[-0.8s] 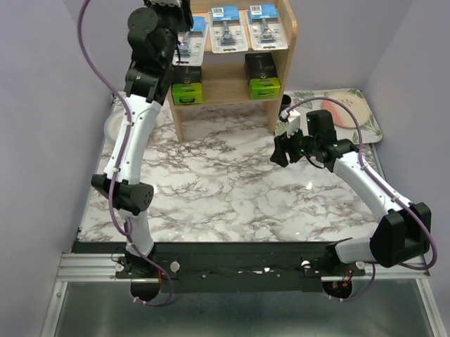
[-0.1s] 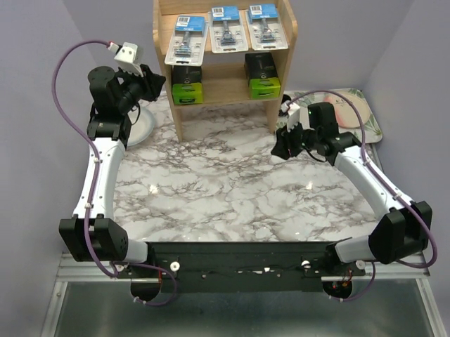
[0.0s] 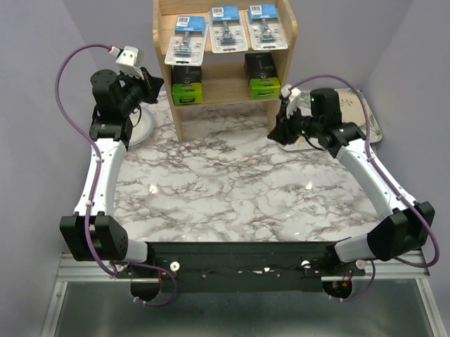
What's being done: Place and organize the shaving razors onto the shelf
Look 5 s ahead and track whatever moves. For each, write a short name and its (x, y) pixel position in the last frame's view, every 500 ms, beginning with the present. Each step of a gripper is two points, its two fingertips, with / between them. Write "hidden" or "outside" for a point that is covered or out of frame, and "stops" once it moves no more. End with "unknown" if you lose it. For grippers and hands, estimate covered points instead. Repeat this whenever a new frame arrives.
robot's left gripper: (163, 78)/(163, 78) (153, 55)/(153, 55) (161, 52)/(161, 52) (176, 52)/(176, 52) (165, 50)/(165, 50) (159, 53)/(159, 53) (165, 57)/(165, 57) (167, 57)/(167, 57) (167, 56)/(167, 56) (166, 58)/(166, 58) (163, 63)/(163, 63)
robot's right gripper: (267, 134)/(271, 131) (230, 90)/(230, 90) (215, 72)/(215, 72) (211, 57)/(211, 57) (208, 55)/(208, 55) (205, 52)/(206, 52) (204, 52)/(205, 51) (203, 49)/(205, 48) (203, 49)/(206, 47) (203, 49)/(206, 47) (204, 61)/(208, 58)

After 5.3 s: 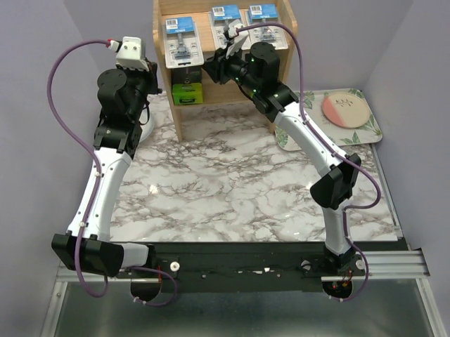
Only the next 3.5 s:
blue razor blister pack: (182, 42) (181, 44) (181, 44) (181, 44) (186, 37) (186, 33) stops
robot's left gripper: (157, 63)/(157, 63) (162, 60)/(169, 62) (174, 74)/(174, 74) (185, 75)/(185, 75) (194, 62)/(194, 62) (193, 59)/(193, 59) (189, 71)/(197, 74) (171, 119)/(191, 130)
robot's right gripper: (200, 65)/(205, 61) (192, 70)/(197, 66) (196, 77)/(201, 72) (204, 74)/(210, 69) (212, 70)/(218, 65) (214, 69)/(221, 64) (221, 86)/(229, 79) (250, 133)/(266, 118)

